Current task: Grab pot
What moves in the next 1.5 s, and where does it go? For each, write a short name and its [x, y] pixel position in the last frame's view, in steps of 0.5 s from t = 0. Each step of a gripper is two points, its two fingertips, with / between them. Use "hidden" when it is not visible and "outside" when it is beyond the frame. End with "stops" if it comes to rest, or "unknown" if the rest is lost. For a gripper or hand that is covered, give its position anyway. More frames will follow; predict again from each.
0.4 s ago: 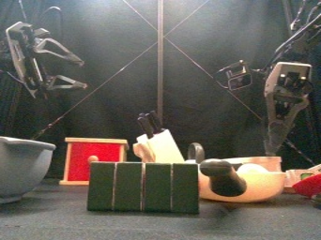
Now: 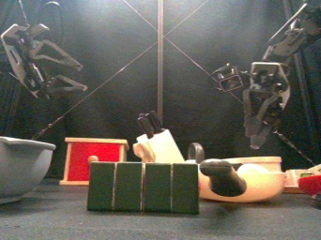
robot's left gripper: [81, 84]/[73, 61] [72, 91]/[60, 68] [59, 93]/[40, 68] [56, 96]/[36, 72]
robot's right gripper: [250, 126]/[254, 140] [233, 130]/[248, 142] [249, 139]/[269, 143] [251, 155]/[269, 158]

